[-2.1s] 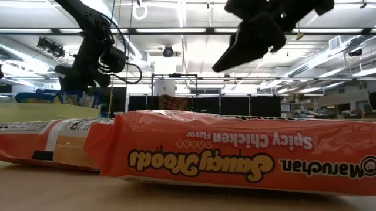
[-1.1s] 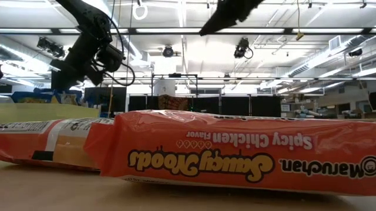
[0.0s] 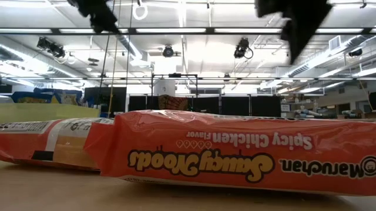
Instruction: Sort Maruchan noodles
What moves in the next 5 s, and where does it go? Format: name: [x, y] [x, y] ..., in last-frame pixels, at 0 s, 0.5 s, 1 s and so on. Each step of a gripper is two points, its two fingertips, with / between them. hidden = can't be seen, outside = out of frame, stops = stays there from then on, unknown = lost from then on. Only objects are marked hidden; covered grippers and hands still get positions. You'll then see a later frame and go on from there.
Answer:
blue and white noodle packet: hidden hidden hidden hidden hidden [201, 81] [162, 78] [107, 78] [92, 90] [91, 97] [92, 102]
robot's left gripper: [121, 33]/[117, 23] [126, 40]/[112, 25] [139, 41]/[130, 29] [179, 53]/[179, 41] [199, 63]/[205, 54] [208, 75]/[211, 73] [176, 67]/[176, 67] [113, 76]/[112, 77] [100, 92]/[98, 92] [94, 101]/[90, 101] [97, 101]/[92, 102]
robot's right gripper: [299, 58]/[294, 65] outside/[375, 130] outside/[373, 146] [236, 59]/[236, 59] [212, 66]/[212, 66] [202, 58]/[202, 57] [222, 5]/[220, 10] [222, 42]/[222, 44] [209, 65]/[211, 64] [209, 67]/[211, 67] [210, 70]/[212, 70]

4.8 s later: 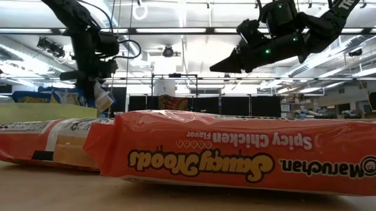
blue and white noodle packet: [91, 101] [92, 104] [93, 104] [96, 103] [98, 94] [99, 102] [105, 103] [112, 104] [110, 106] [106, 107] [106, 107]
blue noodle packet: [66, 105] [66, 105] [66, 105] [66, 105] [67, 105] [70, 105] [81, 105] [95, 105] stops
blue noodle packet: [34, 107] [34, 107] [34, 107] [34, 107] [34, 107] [38, 107] [50, 107] [65, 108] [76, 108] stops
robot's left gripper: [96, 102]/[93, 103] [100, 92]/[95, 95] [95, 98]/[91, 99] [99, 107]/[94, 108] [107, 90]/[107, 90] [105, 99]/[104, 99] [113, 96]/[112, 96] [116, 95]/[115, 95] [108, 107]/[108, 108] [109, 86]/[108, 89] [128, 80]/[128, 79]
robot's right gripper: [209, 69]/[211, 68] [210, 71]/[212, 70] [212, 77]/[214, 76] [217, 88]/[217, 86] [217, 89]/[218, 86] [217, 89]/[218, 87] [217, 89]/[219, 87] [219, 92]/[220, 92] [221, 93]/[221, 92] [223, 75]/[223, 77] [232, 66]/[229, 70]

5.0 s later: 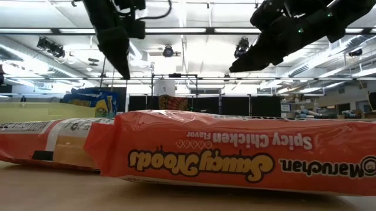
red noodle packet with orange side: [56, 144] [56, 144] [56, 144] [56, 144] [56, 144] [56, 144] [56, 144] [60, 144] [80, 113] [65, 48] [46, 70]
blue noodle packet: [96, 106] [96, 106] [92, 107] [89, 108] [88, 108] [88, 108] [88, 108] [88, 108] hidden [88, 108] [88, 108]
robot's left gripper: [128, 80]/[128, 79] [120, 115]/[126, 115] [86, 116]/[90, 119] [82, 107]/[85, 112] [116, 66]/[116, 63] outside [76, 78]/[14, 84] [85, 117]/[35, 158] [86, 122]/[83, 124] outside [55, 47]/[55, 47]
robot's right gripper: [232, 66]/[229, 70] [252, 51]/[243, 62] [262, 70]/[248, 78] [242, 79]/[236, 85] [237, 78]/[232, 79] [261, 43]/[253, 48] [280, 48]/[272, 54] [279, 85]/[272, 84] [277, 49]/[268, 51] [280, 71]/[271, 73] [261, 55]/[256, 63]

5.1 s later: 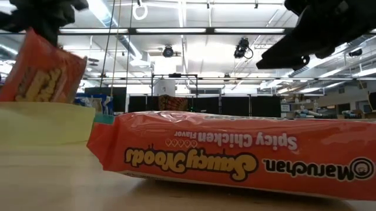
red noodle packet with orange side: [42, 79] [75, 92] [100, 103] [92, 105] [84, 108] [85, 110] [86, 111] [86, 111] [87, 111] [87, 110] [85, 103]
translucent yellow bin: [35, 124] [51, 124] [64, 124] [65, 124] [66, 124] [66, 124] [66, 124] [66, 124] [67, 124] [69, 124] [75, 124]
robot's left gripper: [53, 56]/[53, 56] [84, 72]/[85, 72] [101, 78]/[101, 78] [101, 80]/[102, 80] [100, 84]/[103, 82] [102, 55]/[108, 50] [50, 39]/[45, 35] [47, 72]/[39, 74] [90, 87]/[91, 93] [93, 93]/[94, 94] [92, 74]/[93, 74]
robot's right gripper: [262, 60]/[257, 68] [253, 78]/[250, 84] [222, 99]/[220, 102] [172, 96]/[179, 93] [112, 113]/[125, 109] [122, 97]/[131, 95] [204, 108]/[207, 98] [217, 94]/[223, 84] [229, 92]/[233, 81] [233, 92]/[236, 81] [184, 82]/[193, 78]

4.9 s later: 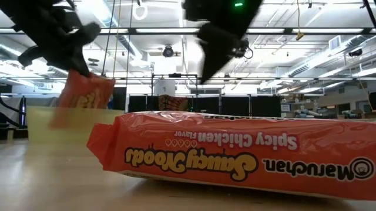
red noodle packet with orange side: [83, 103] [93, 105] [76, 101] [41, 105] [38, 73] [35, 67] [43, 73] [62, 74] [74, 90] [73, 98] [72, 104]
translucent yellow bin: [75, 124] [76, 124] [65, 124] [46, 124] [44, 124] [44, 124] [44, 124] [42, 124] [36, 124] stops
robot's left gripper: [89, 77]/[90, 77] [92, 79]/[93, 79] [76, 70]/[76, 70] [46, 77]/[46, 77] [27, 33]/[26, 33] [28, 32]/[27, 32] [52, 36]/[52, 36] [71, 37]/[70, 36] [97, 54]/[95, 53] [110, 73]/[108, 72] [121, 68]/[104, 65]
robot's right gripper: [202, 85]/[209, 79] [149, 81]/[158, 76] [128, 114]/[140, 104] [107, 110]/[118, 103] [99, 97]/[114, 96] [108, 90]/[124, 90] [106, 93]/[118, 96] [104, 107]/[116, 111] [100, 106]/[112, 107] [100, 107]/[112, 108] [120, 107]/[130, 106]

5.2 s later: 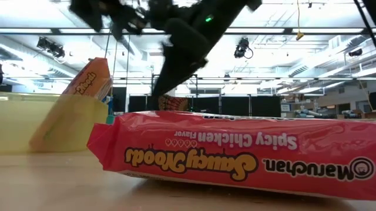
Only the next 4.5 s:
red noodle packet with white label: hidden hidden hidden hidden [194, 49] [193, 32] [174, 33] [99, 24] [37, 52] [22, 81]
translucent yellow bin: [36, 124] [36, 124] [36, 124] [36, 124] [36, 124] [36, 124] [36, 124] [36, 124] [36, 121] [40, 107]
robot's left gripper: [119, 41]/[101, 35] outside [67, 10]/outside [107, 6]/[102, 6] [145, 20]/[137, 28] [178, 22]/[169, 35] [180, 21]/[174, 27] outside [38, 42]/[16, 42] [18, 65]/outside
robot's right gripper: [152, 96]/[158, 95] [180, 124]/[179, 114] [181, 135]/[180, 128] [183, 104]/[183, 104] [189, 32]/[189, 32] [188, 4]/[188, 4] [186, 8]/[186, 9] outside [205, 8]/[208, 14] [206, 5]/[209, 11]

